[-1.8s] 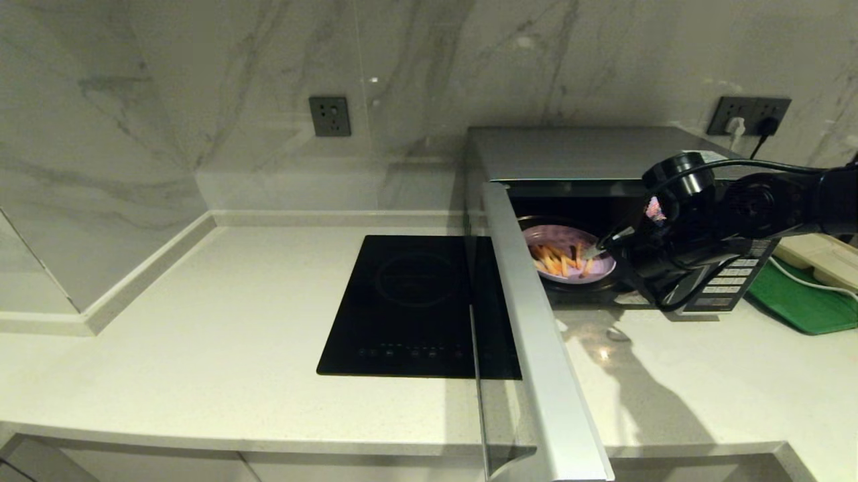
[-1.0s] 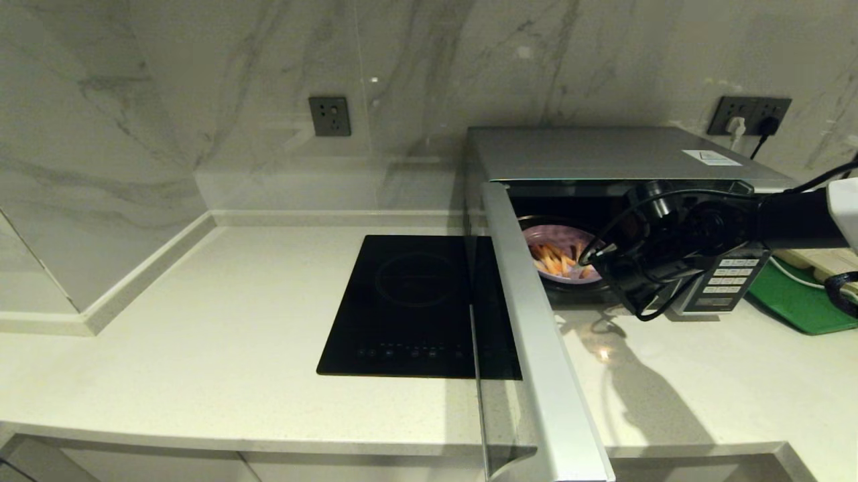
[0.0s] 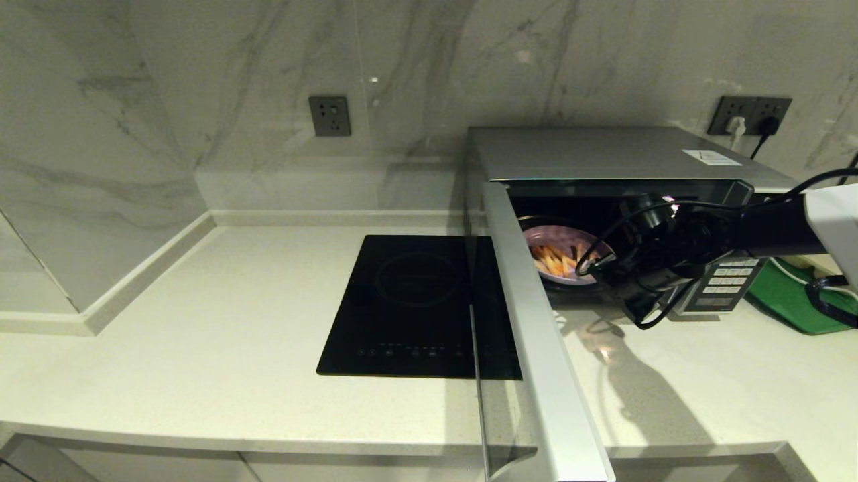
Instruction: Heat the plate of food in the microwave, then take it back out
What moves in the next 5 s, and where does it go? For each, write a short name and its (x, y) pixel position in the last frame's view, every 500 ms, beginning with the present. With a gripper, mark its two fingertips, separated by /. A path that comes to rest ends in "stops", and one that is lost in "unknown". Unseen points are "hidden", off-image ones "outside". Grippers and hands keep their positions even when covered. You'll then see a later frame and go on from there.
purple plate of fries: (566, 254) (566, 254) (567, 256) (568, 257) (568, 258) (569, 256) (572, 255) (584, 267) (605, 289) (702, 312) (819, 352)
robot's right gripper: (573, 275)/(606, 314) (576, 274)/(610, 314) (576, 275)/(611, 315) (575, 277)/(610, 316) (588, 281)/(600, 296) (599, 276)/(600, 277) (604, 276)/(605, 278) (616, 288)/(617, 290) (643, 311)/(645, 313) (743, 341)/(745, 343) outside

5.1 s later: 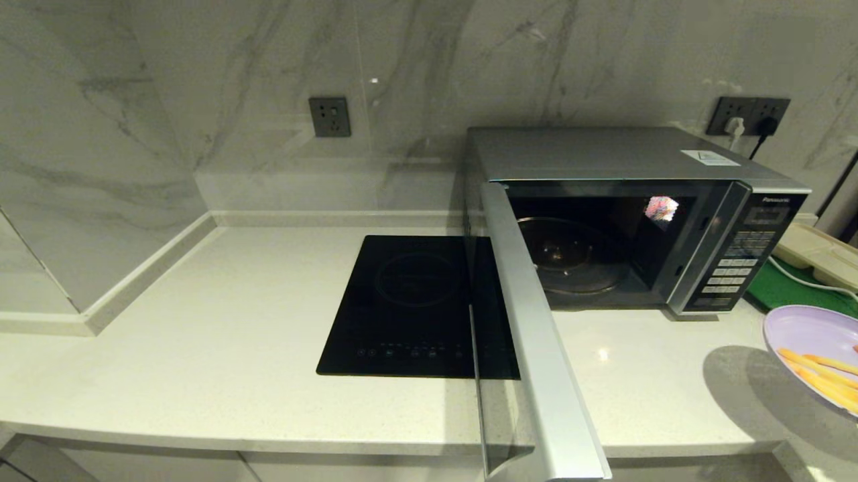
purple plate of fries: (850, 364) (856, 384) (857, 408) stops
robot's right gripper: outside outside outside outside outside outside outside outside (799, 243)/(801, 245) (616, 238)/(618, 239) (514, 294)/(516, 294)

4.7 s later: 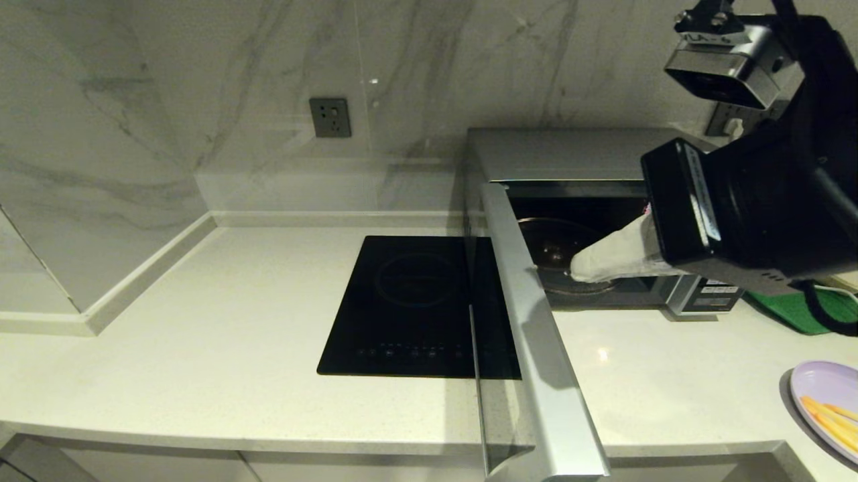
silver and black microwave door: (516, 343) (516, 343) (516, 343) (545, 345) (589, 322) (608, 281) (611, 260) (610, 256) stops
robot's right gripper: (561, 267)/(564, 268) (483, 315)/(485, 315) (461, 353)/(463, 353) (512, 348)/(514, 348) (594, 315)/(596, 316) (663, 288)/(665, 289) (703, 250)/(704, 251) (733, 245)/(734, 246) (732, 231)/(733, 232) (721, 223)/(722, 224) (707, 216)/(708, 217)

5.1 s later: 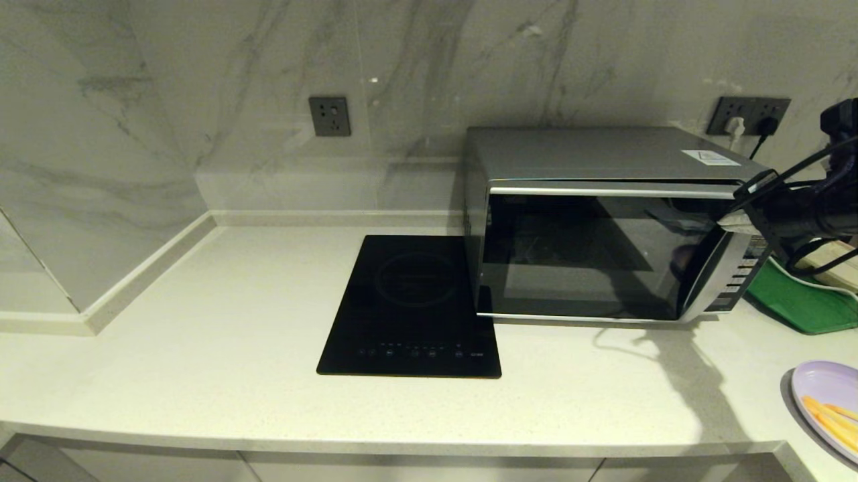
robot's right gripper: (707, 215)/(708, 216) (708, 204)/(709, 205) (702, 201)/(703, 202) (711, 211)/(712, 212) (850, 237)/(851, 239) outside outside outside outside outside outside

